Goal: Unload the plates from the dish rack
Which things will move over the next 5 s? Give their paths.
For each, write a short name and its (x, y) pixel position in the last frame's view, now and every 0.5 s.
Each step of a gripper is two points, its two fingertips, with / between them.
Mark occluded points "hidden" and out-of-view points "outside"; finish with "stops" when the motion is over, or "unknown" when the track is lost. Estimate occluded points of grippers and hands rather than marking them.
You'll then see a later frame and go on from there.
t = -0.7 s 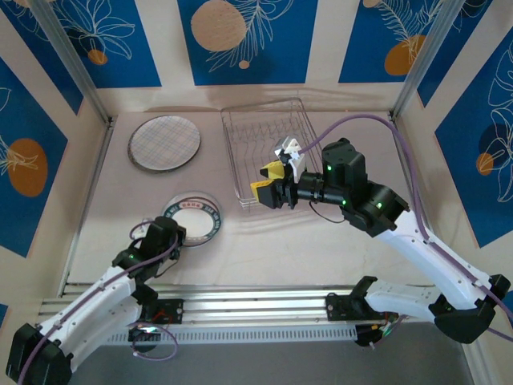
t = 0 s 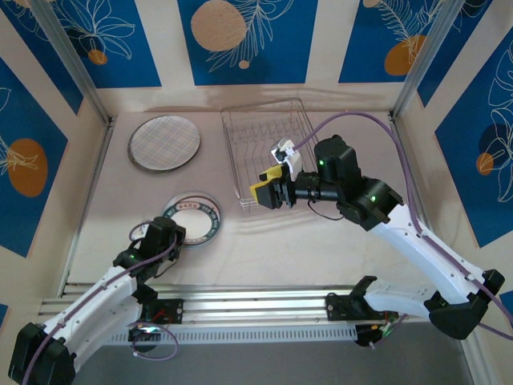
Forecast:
wire dish rack: (273, 152) (273, 152) (273, 152) (273, 152) (273, 152) (274, 152) (276, 153) (285, 154) (287, 155) (289, 156) (293, 159)
robot's left gripper: (180, 235)/(181, 230) (180, 241)/(183, 232) (181, 244)/(185, 231) (181, 247)/(185, 234) (179, 248)/(188, 225) (175, 248)/(187, 220) (178, 235)/(193, 210) (193, 222)/(210, 201) (193, 220)/(211, 200) (178, 212)/(203, 198) (157, 219)/(184, 206)
robot's right gripper: (251, 189)/(261, 178) (252, 190)/(261, 179) (253, 191)/(263, 182) (253, 190)/(263, 181) (271, 170)/(284, 168) (298, 164)/(310, 167) (308, 168)/(319, 172) (336, 168)/(347, 174) (337, 169)/(352, 175) (305, 164)/(328, 167) (306, 167)/(328, 164)

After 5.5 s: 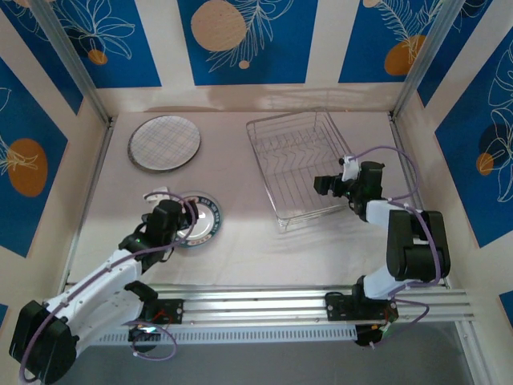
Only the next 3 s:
robot's left gripper: (160, 212)/(188, 204) (159, 204)/(189, 201) (176, 200)/(204, 203) (155, 170)/(188, 169) (152, 191)/(180, 194) (148, 181)/(176, 182) (151, 184)/(179, 185)

